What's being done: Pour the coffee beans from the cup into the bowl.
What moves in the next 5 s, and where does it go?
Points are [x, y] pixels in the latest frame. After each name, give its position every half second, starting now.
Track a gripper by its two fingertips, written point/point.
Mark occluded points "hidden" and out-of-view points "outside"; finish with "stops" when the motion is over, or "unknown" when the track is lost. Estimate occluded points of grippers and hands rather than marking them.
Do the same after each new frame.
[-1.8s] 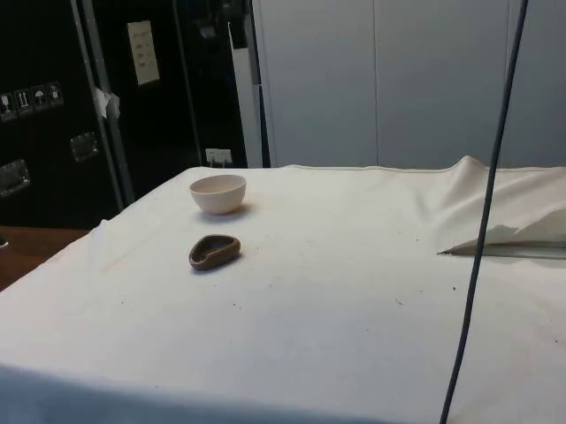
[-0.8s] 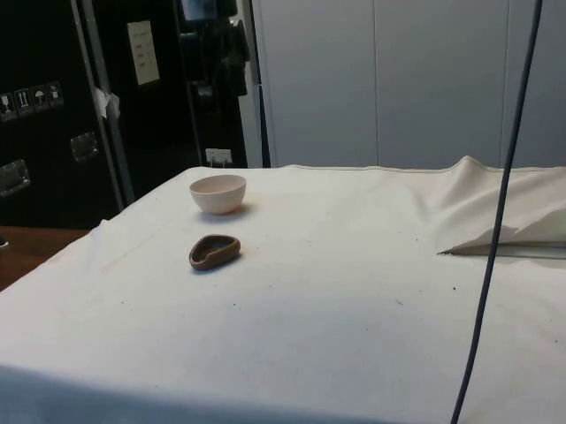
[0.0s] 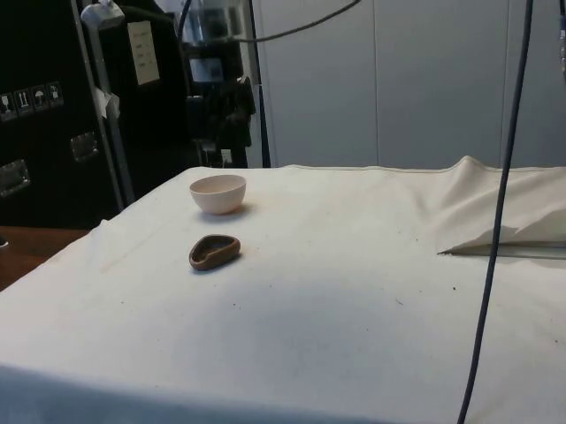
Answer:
small brown cup: [215, 253] [215, 253] [215, 253] [215, 253] [215, 253] [215, 253] [215, 253] [217, 251] [218, 250] [218, 247] [215, 232]
black two-finger gripper: [211, 167]/[244, 147] [202, 195]/[233, 175] [204, 209]/[234, 189] [207, 223]/[236, 202] [211, 236]/[237, 215] [212, 244]/[238, 223] [213, 247]/[239, 226] [219, 246]/[233, 233] [225, 244]/[228, 240] [224, 241]/[228, 237] [222, 226]/[226, 223]

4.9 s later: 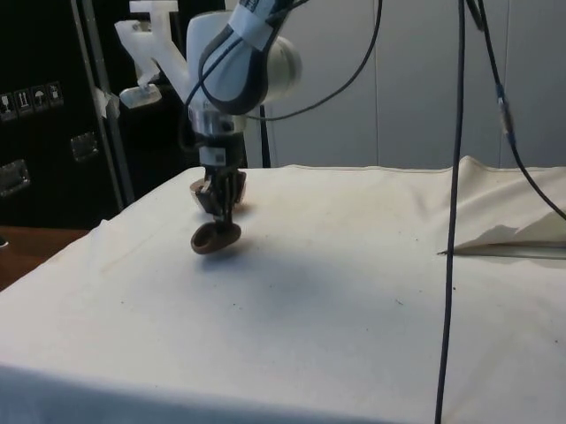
small brown cup: [216, 238] [214, 211] [205, 185] [199, 166] [197, 154] [199, 150] [206, 143] [208, 140] [214, 139] [218, 136] [219, 135]
black two-finger gripper: [222, 231]/[226, 228] [220, 206]/[223, 202] [212, 181]/[216, 177] [206, 162]/[210, 159] [203, 150]/[207, 147] [204, 146]/[208, 143] [210, 139]/[214, 135] [212, 136]/[215, 132] [217, 135]/[220, 132] [220, 133]/[223, 129] [221, 131]/[224, 128]

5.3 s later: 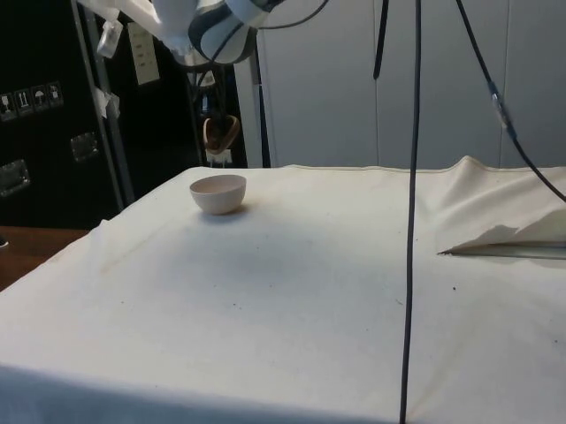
black two-finger gripper: [222, 131]/[225, 127] [219, 132]/[223, 129] [217, 138]/[221, 135] [219, 137]/[222, 134] [218, 135]/[222, 132] [218, 132]/[222, 129] [218, 128]/[222, 125] [217, 124]/[221, 120] [216, 122]/[219, 118] [213, 120]/[215, 117] [211, 120]/[213, 116]

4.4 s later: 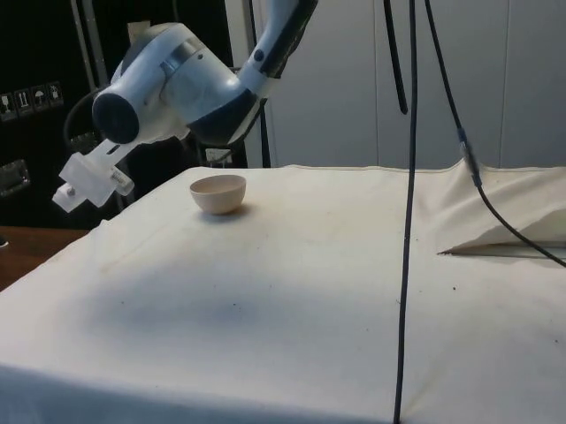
black two-finger gripper: [213, 120]/[216, 117] [211, 120]/[213, 116] [209, 119]/[211, 116] [207, 119]/[208, 115] [204, 118]/[205, 114] [201, 119]/[203, 115] [199, 123]/[202, 120] [201, 129]/[204, 126] [204, 134]/[207, 131] [209, 139]/[212, 136] [217, 145]/[219, 141]

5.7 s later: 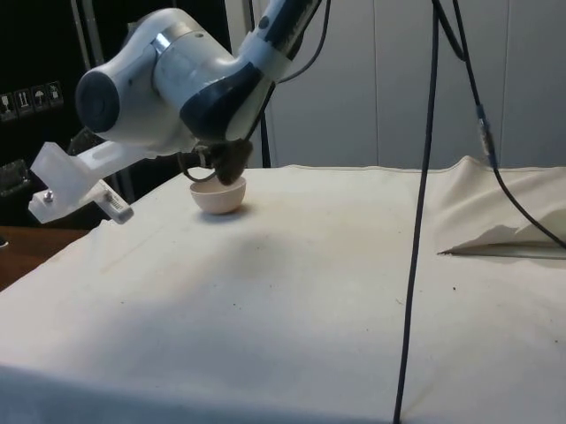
small brown cup: [232, 162] [236, 171] [241, 180] [245, 190] [241, 201] [235, 208] [229, 216] [224, 223] [218, 229] [213, 233] [209, 237]
black two-finger gripper: [232, 156]/[235, 153] [236, 165]/[240, 162] [241, 174]/[245, 170] [246, 183]/[249, 179] [241, 193]/[245, 189] [237, 201]/[241, 197] [232, 208]/[235, 204] [227, 215]/[231, 211] [223, 221]/[227, 217] [219, 225]/[224, 222] [217, 230]/[222, 227]

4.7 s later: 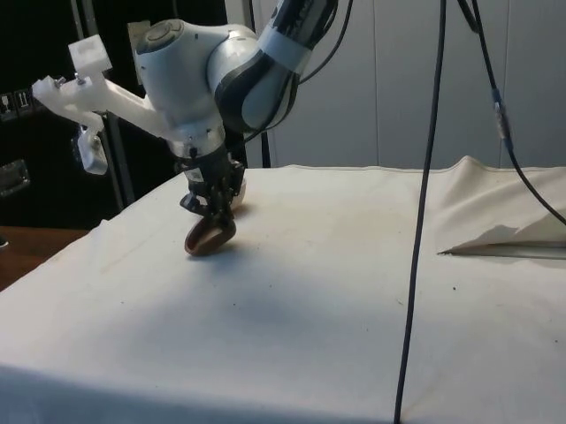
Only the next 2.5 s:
black two-finger gripper: [218, 227]/[222, 224] [217, 231]/[222, 229] [216, 236]/[221, 233] [205, 238]/[235, 225] [197, 220]/[241, 199] [197, 189]/[241, 168]

